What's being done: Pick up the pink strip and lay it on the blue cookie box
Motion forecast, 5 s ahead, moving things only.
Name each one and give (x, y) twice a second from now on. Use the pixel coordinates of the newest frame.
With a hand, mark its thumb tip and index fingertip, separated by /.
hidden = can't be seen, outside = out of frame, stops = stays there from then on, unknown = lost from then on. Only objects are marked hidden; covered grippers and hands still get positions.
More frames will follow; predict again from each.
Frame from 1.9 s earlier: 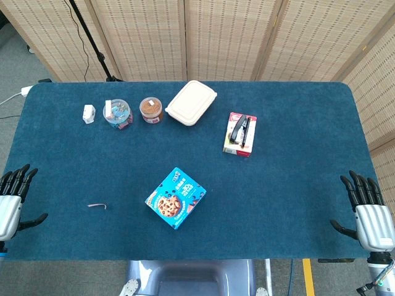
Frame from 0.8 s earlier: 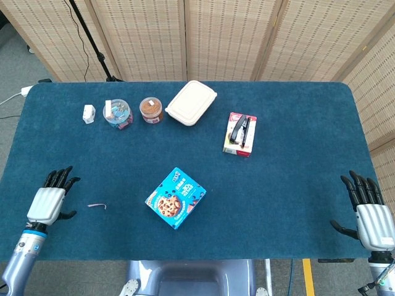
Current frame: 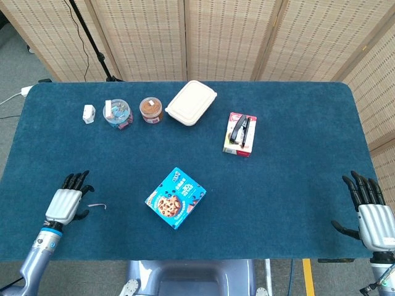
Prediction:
pink strip: (98, 205) (98, 205) (98, 205) (98, 205) (98, 205) (96, 206) (101, 199) (133, 184) hidden hidden hidden
left robot hand: (88, 211)/(94, 191) (88, 209)/(92, 196) (89, 208)/(91, 200) (92, 207)/(93, 202) (94, 206)/(95, 203) (94, 205)/(96, 203) (99, 197)/(101, 195) (132, 180)/(136, 175) (155, 187)/(160, 181) (171, 191)/(177, 184) (171, 190)/(182, 173)

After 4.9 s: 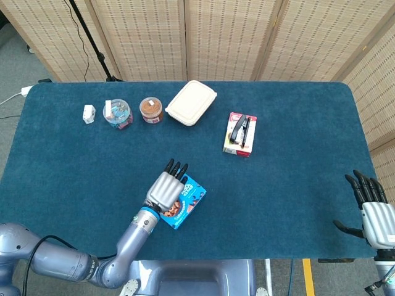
left robot hand: (176, 193)/(186, 178) (151, 180)/(167, 151) (88, 188)/(92, 151) (49, 199)/(43, 159) (39, 203)/(30, 161) (36, 203)/(27, 160) (37, 203)/(27, 160) (38, 203)/(29, 161) (39, 204)/(30, 161) (40, 204)/(32, 163) (41, 205)/(33, 163)
right robot hand: (334, 221)/(346, 175) (331, 221)/(342, 176) (311, 226)/(307, 183) (269, 220)/(253, 187) (212, 211)/(199, 193) (176, 207)/(168, 199) (169, 204)/(160, 198) (169, 202)/(160, 198) (171, 203)/(163, 198) (177, 202)/(170, 197) (181, 204)/(174, 199)

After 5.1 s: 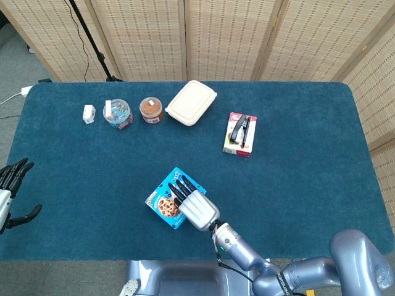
right robot hand: (181, 205)/(175, 200) (181, 210)/(173, 205) (178, 212)/(170, 206) (174, 211)/(167, 205) (173, 209)/(165, 203) (171, 209)/(162, 203) (172, 211)/(164, 205) (173, 210)/(166, 204) (176, 211)/(169, 205) (178, 211)/(170, 205) (175, 214)/(168, 209)

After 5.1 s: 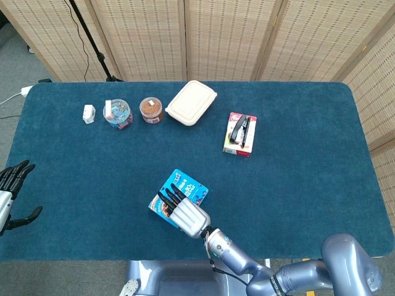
left robot hand: (41, 207)/(35, 165) (42, 207)/(35, 165) (42, 207)/(35, 165) (42, 207)/(36, 165) (42, 207)/(35, 165) (43, 208)/(36, 166) (43, 208)/(36, 166) (42, 208)/(36, 166) (42, 207)/(36, 165) (44, 210)/(39, 168) (40, 221)/(30, 173)
right robot hand: (175, 215)/(168, 210) (175, 212)/(168, 207) (173, 212)/(166, 206) (173, 212)/(166, 206) (175, 213)/(168, 207) (179, 212)/(173, 207) (179, 215)/(171, 209) (178, 214)/(171, 208) (178, 213)/(169, 207) (202, 199)/(188, 176) (273, 200)/(264, 161)

